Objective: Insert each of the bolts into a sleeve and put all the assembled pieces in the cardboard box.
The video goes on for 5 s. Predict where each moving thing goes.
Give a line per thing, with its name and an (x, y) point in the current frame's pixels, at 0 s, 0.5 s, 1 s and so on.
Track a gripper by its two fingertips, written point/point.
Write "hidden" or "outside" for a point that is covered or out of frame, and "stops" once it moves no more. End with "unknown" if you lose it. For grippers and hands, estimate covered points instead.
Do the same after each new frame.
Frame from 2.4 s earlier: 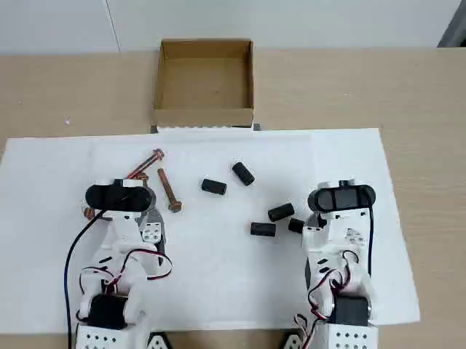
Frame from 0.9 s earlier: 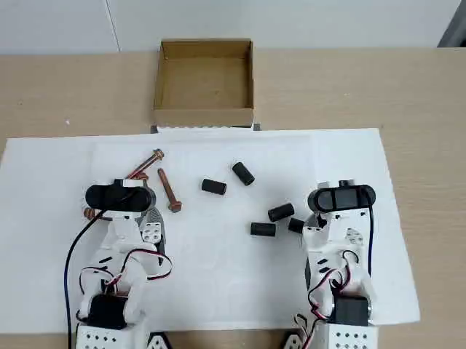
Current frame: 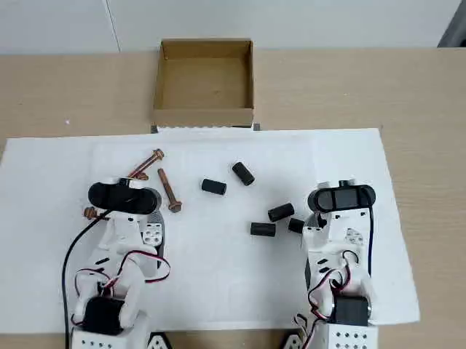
black sleeve: (243, 174) (243, 174) (243, 174) (243, 174) (243, 174) (243, 174) (243, 174) (242, 174) (242, 174) (252, 162) (294, 146)
left gripper: (144, 200)/(149, 201) (119, 189)/(125, 190) (115, 180)/(120, 181) (116, 177)/(121, 178) (123, 181)/(128, 182) (129, 184)/(134, 185) (118, 183)/(124, 184) (116, 182)/(121, 183) (116, 182)/(121, 183) (115, 176)/(122, 178) (122, 168)/(135, 174)
right gripper: (320, 204)/(325, 204) (320, 204)/(325, 204) (315, 204)/(321, 204) (317, 201)/(324, 199) (316, 186)/(324, 184) (291, 169)/(304, 165) (245, 164)/(264, 156) (232, 172)/(253, 163) (232, 176)/(250, 168) (243, 164)/(258, 157) (286, 148)/(301, 142)

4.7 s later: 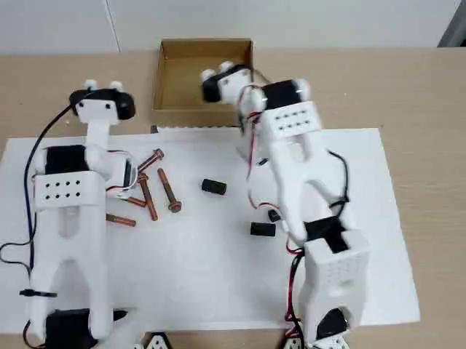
black sleeve: (258, 154) (318, 141) (326, 142) (329, 142) (328, 142) (328, 142) (328, 142) hidden hidden hidden (252, 207)
rusty bolt: (143, 167) (143, 167) (143, 167) (143, 167) (143, 167) (143, 167) (145, 158) (154, 137) (160, 137) (165, 153) (171, 169)
left gripper: (115, 172)/(122, 174) (127, 165)/(143, 174) (131, 159)/(148, 170) (137, 155)/(155, 167) (142, 156)/(158, 168) (143, 159)/(154, 169) (147, 151)/(154, 157) (155, 127)/(163, 132) (159, 128)/(168, 131) (160, 145)/(170, 145) (160, 162)/(173, 159)
right gripper: (250, 156)/(264, 149) (310, 142)/(326, 137) (318, 143)/(334, 138) (321, 143)/(337, 138) (320, 143)/(336, 138) (320, 143)/(336, 138) (322, 147)/(338, 142) (324, 155)/(341, 152) (309, 169)/(326, 165) (283, 187)/(299, 181) (256, 204)/(271, 197)

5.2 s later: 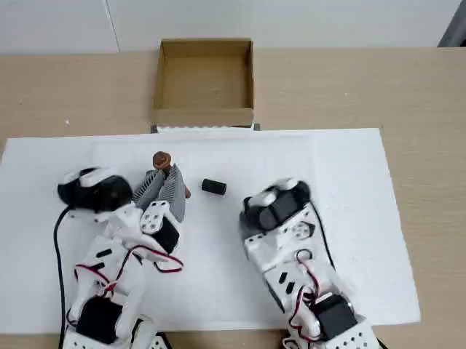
black sleeve: (252, 207) (233, 213) (225, 217) (222, 218) (222, 217) (232, 213) (242, 208) (266, 204) (271, 167) hidden hidden
rusty bolt: (173, 175) (188, 181) (198, 188) (201, 192) (214, 209) (229, 210) (243, 210) (269, 208) (273, 170) hidden hidden
left gripper: (160, 169)/(174, 164) (176, 175)/(190, 170) (185, 181)/(199, 177) (187, 184)/(201, 179) (202, 203)/(214, 198) (186, 193)/(198, 191) (171, 183)/(181, 183) (148, 189)/(155, 189) (139, 200)/(145, 201) (141, 204)/(146, 204) (141, 204)/(146, 204)
right gripper: (245, 212)/(260, 203) (227, 220)/(241, 209) (219, 222)/(233, 212) (216, 224)/(230, 213) (216, 224)/(230, 213) (226, 219)/(240, 208) (235, 214)/(250, 204) (258, 207)/(273, 200) (263, 171)/(280, 165) (245, 112)/(261, 106) (226, 88)/(240, 79)

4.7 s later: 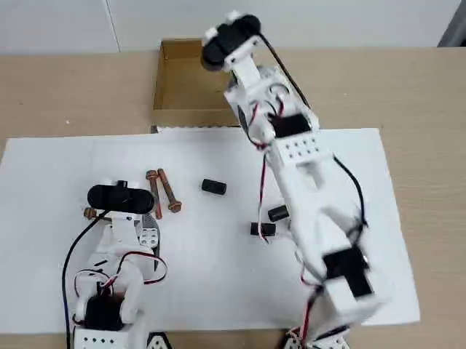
right gripper: (236, 88)/(251, 81) (219, 87)/(233, 79) (215, 88)/(235, 76) (217, 90)/(237, 78) (220, 115)/(238, 101) (212, 147)/(229, 132) (203, 178)/(220, 163) (204, 191)/(218, 177) (206, 189)/(217, 176) (236, 154)/(249, 145) (276, 165)/(291, 159)

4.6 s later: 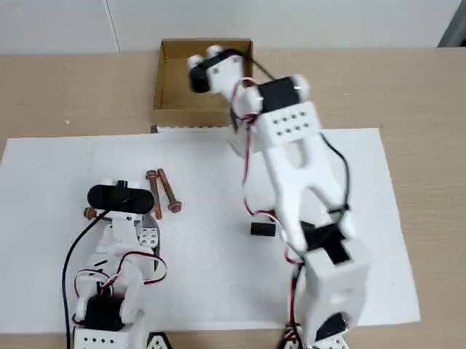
black sleeve: hidden hidden hidden hidden hidden hidden hidden hidden hidden (367, 221) (323, 200)
rusty bolt: hidden hidden hidden (121, 196) (121, 196) (121, 196) (122, 196) (136, 190) (151, 183) (158, 182) (157, 177)
left gripper: (141, 204)/(146, 204) (134, 198)/(142, 194) (127, 192)/(137, 183) (117, 189)/(129, 177) (98, 202)/(108, 190) (99, 202)/(111, 185) (104, 201)/(113, 188) (121, 188)/(130, 177) (137, 174)/(148, 167) (144, 169)/(155, 163) (143, 167)/(157, 161)
right gripper: (243, 146)/(257, 137) (284, 170)/(299, 165) (325, 193)/(341, 192) (357, 211)/(374, 214) (357, 211)/(374, 214) (357, 209)/(374, 212) (357, 209)/(374, 212) (361, 216)/(378, 219) (365, 222)/(383, 226) (358, 222)/(376, 225) (315, 204)/(331, 201)

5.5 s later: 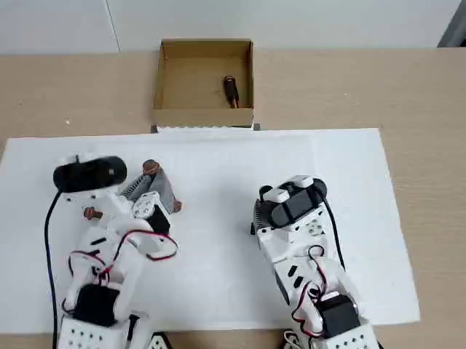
black sleeve: (268, 198) (238, 202) (229, 212) (227, 211) (227, 211) (227, 211) (229, 212) (263, 202) (276, 177) (267, 139) hidden
rusty bolt: (161, 186) (186, 186) (202, 187) (205, 188) (210, 193) (225, 214) (232, 216) (266, 206) (278, 180) (269, 142) hidden
left gripper: (146, 174)/(160, 169) (170, 178)/(185, 170) (184, 176)/(199, 170) (189, 177)/(205, 172) (195, 182)/(210, 176) (209, 204)/(224, 201) (189, 182)/(220, 187) (143, 189)/(150, 188) (130, 199)/(136, 200) stops
right gripper: (260, 203)/(276, 196) (231, 208)/(246, 198) (222, 217)/(237, 206) (221, 216)/(235, 204) (221, 216)/(235, 204) (221, 216)/(235, 204) (221, 216)/(235, 204) (255, 206)/(271, 198) (267, 180)/(284, 174) (251, 133)/(268, 127) (233, 106)/(249, 98)

